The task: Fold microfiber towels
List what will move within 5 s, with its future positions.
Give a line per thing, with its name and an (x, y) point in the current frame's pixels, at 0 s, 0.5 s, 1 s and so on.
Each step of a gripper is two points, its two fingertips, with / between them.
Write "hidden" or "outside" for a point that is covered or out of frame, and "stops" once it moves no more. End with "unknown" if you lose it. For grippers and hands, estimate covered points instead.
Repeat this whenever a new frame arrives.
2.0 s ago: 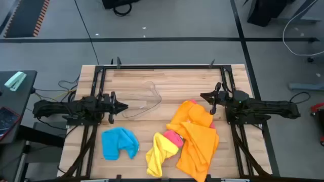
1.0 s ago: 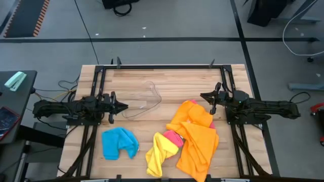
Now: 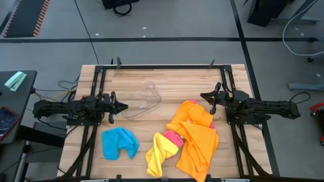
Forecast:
robot's right gripper: (200, 95)/(200, 94) (200, 95)/(200, 94) (200, 95)/(200, 94) (200, 95)/(200, 94) (200, 93)/(200, 92) (198, 99)/(198, 98) (193, 105)/(193, 104) (188, 104)/(189, 102) (183, 104)/(185, 99) (184, 104)/(185, 100) (186, 103)/(187, 101)

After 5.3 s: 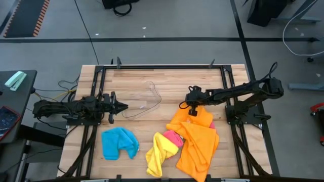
orange microfiber towel: (191, 116) (187, 108) (178, 95) (173, 89) (174, 92) (175, 96) stops
robot's left gripper: (129, 106)/(129, 108) (129, 106)/(129, 108) (129, 106)/(129, 108) (129, 106)/(129, 108) (129, 106)/(129, 108) (129, 106)/(129, 108) (128, 104)/(128, 106) (127, 103)/(127, 104) (131, 104)/(131, 106) (141, 105)/(141, 108) (154, 105)/(155, 111)
robot's right gripper: (186, 101)/(186, 101) (183, 91)/(183, 91) (183, 77)/(183, 77) (183, 77)/(183, 77) (183, 80)/(183, 80) (184, 86)/(184, 86) stops

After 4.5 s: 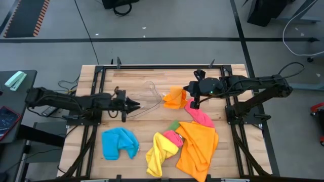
orange microfiber towel: (176, 98) (176, 98) (176, 98) (175, 98) (175, 99) (175, 99) (174, 101) (180, 103) (179, 96) (180, 101) (182, 95)
robot's left gripper: (141, 105)/(141, 108) (154, 105)/(155, 111) (162, 105)/(162, 111) (165, 106)/(165, 111) (165, 107)/(165, 111) (164, 108)/(164, 108) (155, 94)/(155, 94) (157, 93)/(157, 93) (155, 90)/(155, 90) (157, 82)/(157, 82) (166, 75)/(166, 75)
robot's right gripper: (183, 89)/(183, 88) (183, 89)/(183, 88) (183, 89)/(183, 88) (182, 90)/(182, 89) (181, 90)/(181, 89) (182, 91)/(182, 90) (190, 85)/(190, 85) (201, 86)/(201, 86) (205, 85)/(204, 85) (205, 82)/(205, 81) (201, 71)/(201, 70)

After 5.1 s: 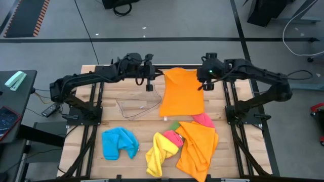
orange microfiber towel: (182, 93) (181, 90) (181, 91) (180, 92) (179, 92) (182, 93) (188, 100) (195, 113) (201, 117) (205, 121) (206, 128)
robot's left gripper: (165, 72)/(165, 73) (164, 65)/(164, 66) (163, 62)/(163, 62) (164, 69)/(164, 70) (159, 67)/(159, 67) (167, 74)/(167, 74) (175, 83)/(175, 84) (178, 103)/(178, 103) (184, 106)/(183, 107) (186, 110)/(185, 111) (184, 131)/(183, 132)
robot's right gripper: (200, 70)/(200, 70) (200, 65)/(200, 65) (198, 63)/(198, 63) (196, 73)/(196, 72) (199, 76)/(199, 76) (208, 82)/(208, 82) (214, 90)/(214, 90) (228, 109)/(228, 108) (240, 117)/(239, 117) (242, 114)/(241, 113) (240, 124)/(239, 123)

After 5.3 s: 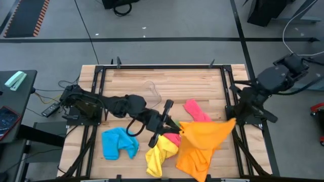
orange microfiber towel: (206, 133) (199, 124) (193, 113) (189, 101) (187, 94) (186, 93) (186, 95) (185, 98) (185, 100) stops
robot's left gripper: (184, 132)/(184, 133) (185, 101)/(185, 102) (179, 79)/(179, 80) (177, 69)/(177, 69) (173, 63)/(173, 64) (171, 64)/(171, 65) (171, 72)/(171, 73) (170, 80)/(170, 81) (171, 85)/(170, 85) stops
robot's right gripper: (236, 121)/(235, 121) (217, 114)/(216, 113) (209, 89)/(209, 89) (209, 77)/(209, 76) (207, 72)/(207, 71) (204, 72)/(204, 71) (206, 79)/(206, 79) (207, 85)/(207, 85) (208, 86)/(208, 86) (205, 89)/(205, 89) (206, 91)/(206, 90)

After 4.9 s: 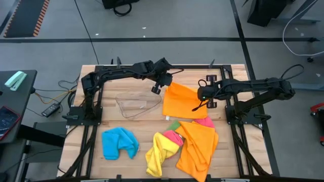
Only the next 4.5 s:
robot's left gripper: (169, 82)/(168, 83) (168, 90)/(168, 90) (169, 97)/(168, 97) (168, 101)/(168, 101) (168, 104)/(167, 105) (169, 108)/(167, 110) (170, 108)/(168, 111) (168, 109)/(166, 112) (167, 112)/(163, 116) (166, 110)/(162, 114)
robot's right gripper: (206, 90)/(206, 90) (203, 98)/(203, 98) (206, 108)/(206, 107) (205, 115)/(205, 115) (206, 116)/(205, 115) (206, 118)/(206, 115) (205, 118)/(205, 115) (203, 118)/(202, 115) stops

